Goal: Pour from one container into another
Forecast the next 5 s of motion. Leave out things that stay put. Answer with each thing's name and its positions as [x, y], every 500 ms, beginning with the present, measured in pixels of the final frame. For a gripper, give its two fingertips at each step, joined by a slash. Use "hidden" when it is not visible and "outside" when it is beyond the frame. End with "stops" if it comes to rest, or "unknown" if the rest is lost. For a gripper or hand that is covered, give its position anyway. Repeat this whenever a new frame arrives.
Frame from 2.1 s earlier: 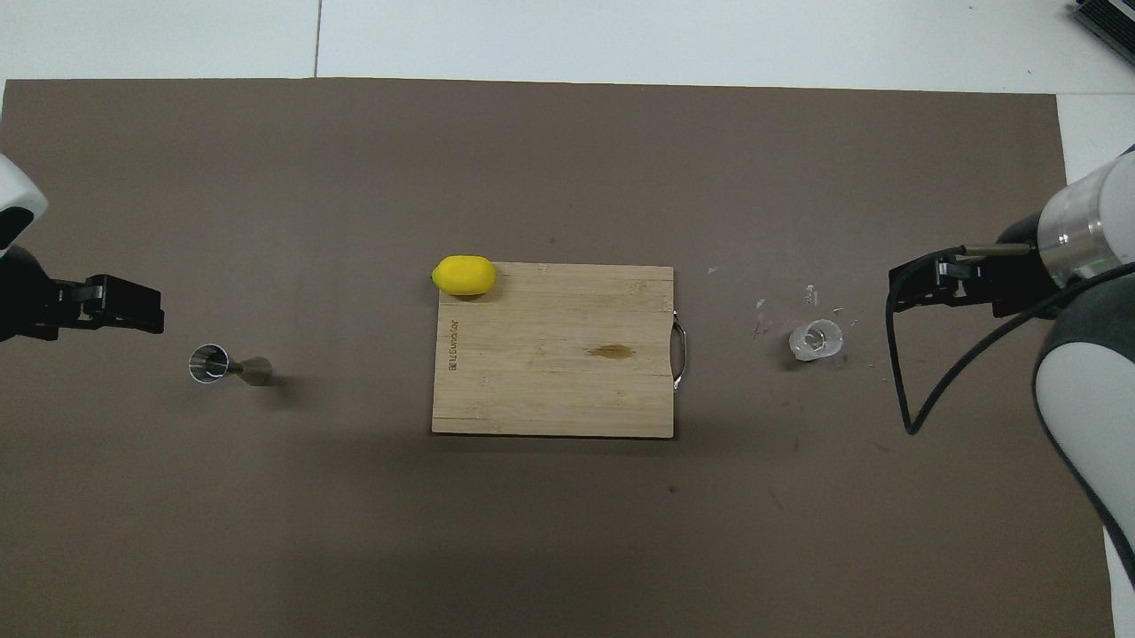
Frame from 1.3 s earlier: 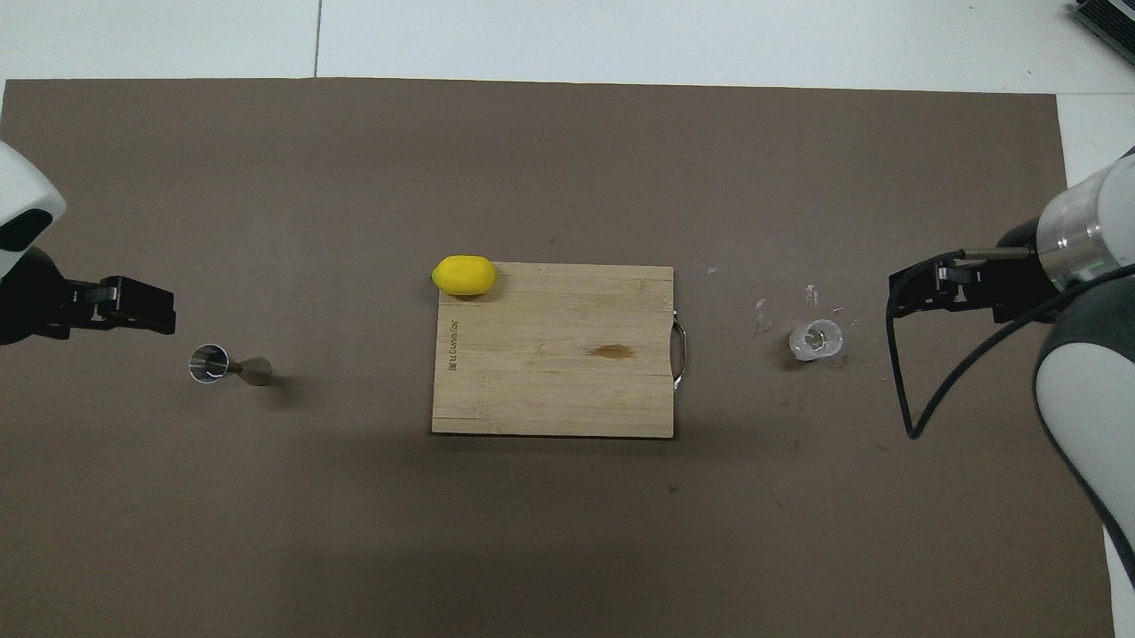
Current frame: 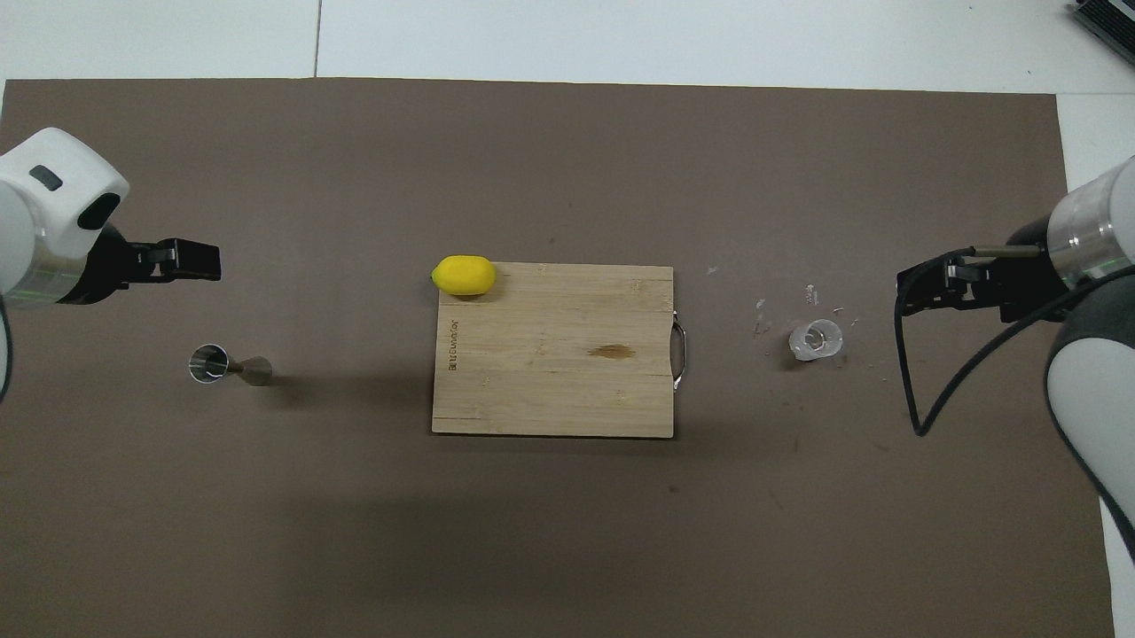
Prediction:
robot's left gripper: [207, 269]/[121, 278] [257, 233]/[186, 255] [270, 252]/[200, 275] [283, 285]/[215, 309] [215, 304]/[171, 305] [136, 332]/[135, 293] [120, 386]/[140, 322] [157, 418]/[176, 354] [184, 411]/[203, 346] [207, 409]/[227, 345] [215, 398]/[231, 338]

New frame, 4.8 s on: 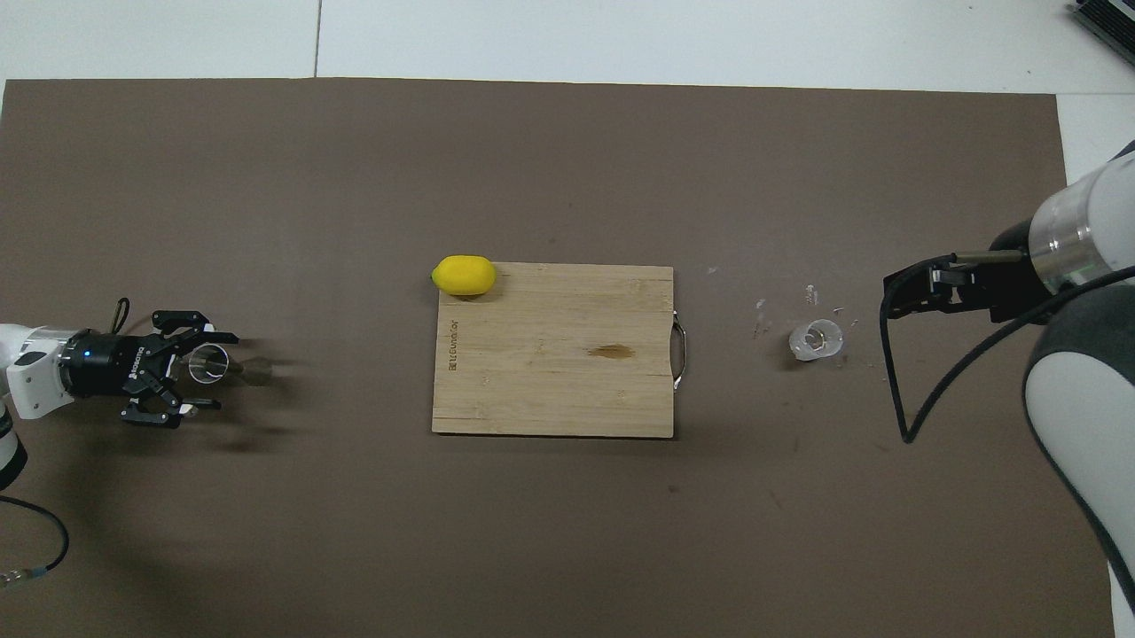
metal jigger: [229, 367] [229, 367] [228, 367] [226, 362] [244, 350] [268, 337] [343, 324] [414, 310] [510, 302] [569, 309] [607, 330]
robot's left gripper: [214, 401]/[231, 340] [215, 397]/[231, 339] [222, 391]/[235, 345] [232, 374]/[239, 351] [245, 363]/[251, 344] [283, 344]/[291, 328] [357, 329]/[365, 314] [445, 308]/[450, 294] [545, 299]/[547, 285] [612, 306]/[610, 289] [652, 331]/[649, 315]

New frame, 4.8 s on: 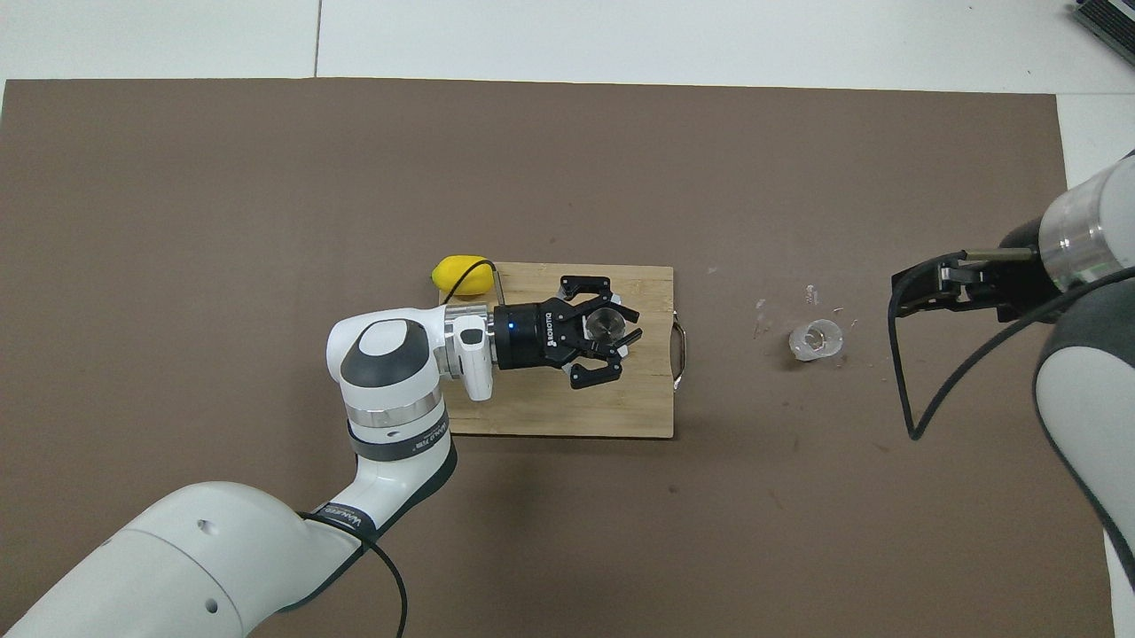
small clear glass: [816, 340] [816, 340] [816, 340] [816, 340] [816, 340] [816, 340] [816, 340] [816, 340] [816, 340] [811, 327] [757, 314]
robot's left gripper: [646, 329]/[644, 312] [652, 336]/[649, 319] [648, 344]/[637, 305] [609, 355]/[594, 292] [535, 379]/[525, 313] [405, 397]/[408, 328] [262, 417]/[277, 349] [130, 411]/[154, 342] [10, 387]/[24, 308] [28, 357]/outside [84, 318]/outside
robot's right gripper: [998, 311]/[901, 306] [988, 301]/[895, 293] [968, 337]/[880, 304] [936, 348]/[881, 286] [902, 342]/[871, 272] [889, 346]/[865, 281] [886, 354]/[863, 293] [843, 365]/[823, 307] [825, 367]/[808, 315] [818, 349]/[807, 316] [752, 328]/[744, 293]

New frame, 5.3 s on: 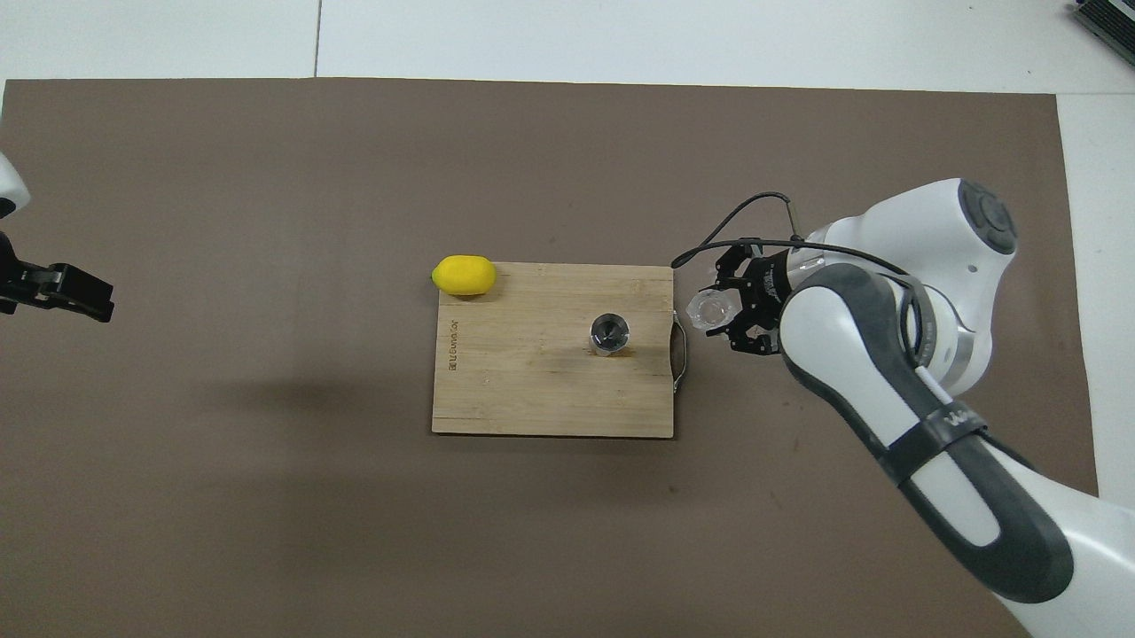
small clear glass: [713, 310] [686, 293] [670, 309] [663, 314] hidden hidden [665, 303] [658, 301] [656, 301] hidden hidden
robot's left gripper: [100, 310]/[10, 304] [112, 304]/[26, 302] [138, 285]/[56, 280] [127, 330]/[43, 328] [137, 352]/[54, 348] [138, 369]/[55, 366] [137, 363]/[53, 360] [143, 337]/[61, 334] [144, 278]/[61, 288] [149, 268]/[67, 277] [150, 265]/[67, 274]
robot's right gripper: [710, 331]/[703, 296] [690, 312]/[683, 275] [674, 329]/[663, 290] [674, 330]/[660, 292] [670, 330]/[653, 293] [664, 332]/[645, 297] [666, 333]/[644, 299] [658, 326]/[636, 293] [657, 327]/[634, 295] stops

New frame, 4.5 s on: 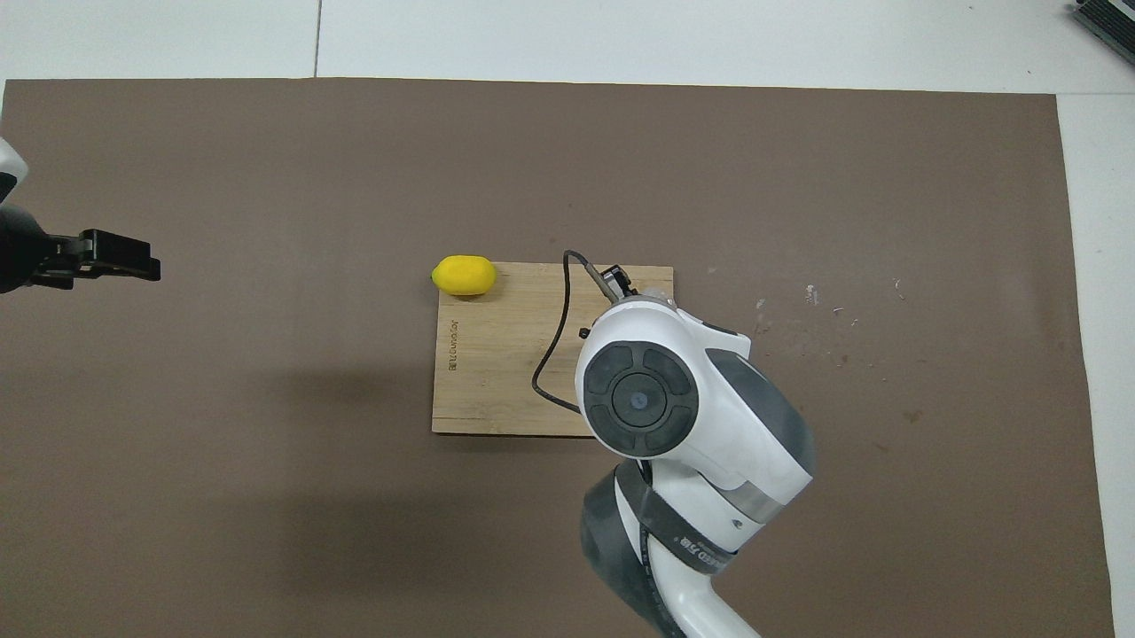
small clear glass: hidden hidden [699, 305] [770, 313] [809, 336] stops
robot's right gripper: [651, 332]/[631, 298] [652, 334]/[638, 297] [704, 324]/[691, 286] [778, 334]/[767, 300] [810, 355]/[798, 323] [818, 363]/[802, 322] [868, 363]/[846, 301] [910, 385]/[858, 340] [880, 377]/[811, 357] [902, 321]/[825, 303] [953, 276]/[865, 260]

